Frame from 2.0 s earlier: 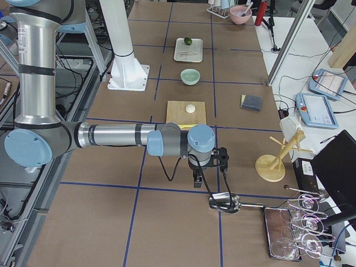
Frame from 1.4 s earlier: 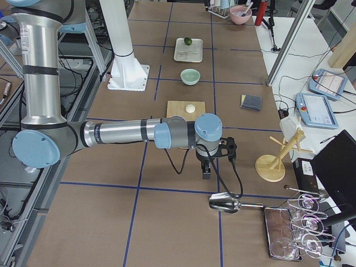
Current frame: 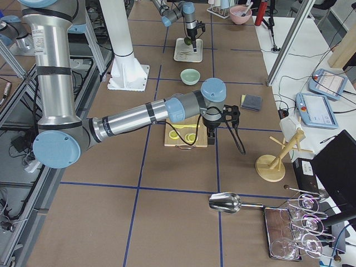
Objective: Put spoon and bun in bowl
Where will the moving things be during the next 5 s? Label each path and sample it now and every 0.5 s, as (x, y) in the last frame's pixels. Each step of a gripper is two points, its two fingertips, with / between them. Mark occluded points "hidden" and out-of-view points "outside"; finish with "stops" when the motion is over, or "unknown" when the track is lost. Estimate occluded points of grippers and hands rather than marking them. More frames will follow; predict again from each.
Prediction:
white spoon: (188, 53) (188, 53) (188, 53) (188, 53) (191, 48) (195, 43) (198, 43) (198, 44) (199, 45) (198, 49) (198, 53)
left gripper (near arm): (211, 145)/(211, 141) (210, 142)/(210, 138) (209, 140)/(209, 136) (209, 140)/(209, 136) (206, 134)/(206, 130) (202, 126)/(202, 122) (195, 116)/(196, 112) (191, 114)/(192, 111) (188, 113)/(189, 109) (190, 109)/(191, 106) (192, 106)/(193, 103)
right gripper (far arm): (195, 52)/(195, 50) (193, 54)/(193, 51) (191, 55)/(191, 53) (191, 54)/(191, 53) (194, 49)/(194, 48) (198, 45)/(198, 43) (200, 45)/(200, 43) (200, 46)/(200, 44) (201, 47)/(201, 45) (200, 51)/(200, 49) (200, 55)/(200, 53)

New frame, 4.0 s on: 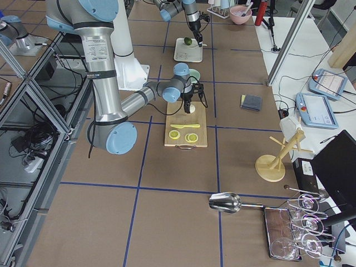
white spoon: (199, 45) (198, 49) (198, 53) (197, 56) hidden hidden hidden (194, 73) stops
round white bun: (190, 108) (192, 106) (193, 104) (194, 102) (195, 99) (196, 96) (196, 89) (194, 80) (193, 80) stops
left gripper (near arm): (187, 113)/(189, 109) (189, 110)/(191, 106) (191, 106)/(193, 103) (193, 103)/(195, 100) (194, 100)/(196, 97) (195, 96)/(197, 93) (195, 90)/(197, 87) (193, 80)/(195, 78) (191, 79)/(193, 76) (189, 77)/(191, 74) (188, 76)/(190, 74)
right gripper (far arm): (201, 47)/(201, 45) (200, 51)/(200, 49) (200, 55)/(200, 53) (199, 59)/(199, 57) (198, 65)/(198, 64) (198, 69)/(198, 67) (201, 62)/(201, 59) (206, 45)/(206, 42) (209, 34)/(209, 31) (212, 22)/(212, 20) (215, 12)/(215, 9)

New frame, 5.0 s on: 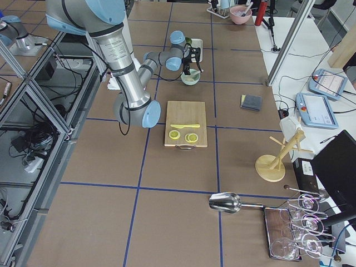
left gripper (near arm): (187, 75)/(189, 73) (195, 85)/(197, 83) (203, 95)/(204, 92) (210, 109)/(211, 107) (214, 145)/(216, 142) (214, 172)/(216, 168) (210, 187)/(212, 183) (207, 203)/(207, 198) (207, 203)/(207, 198) stops

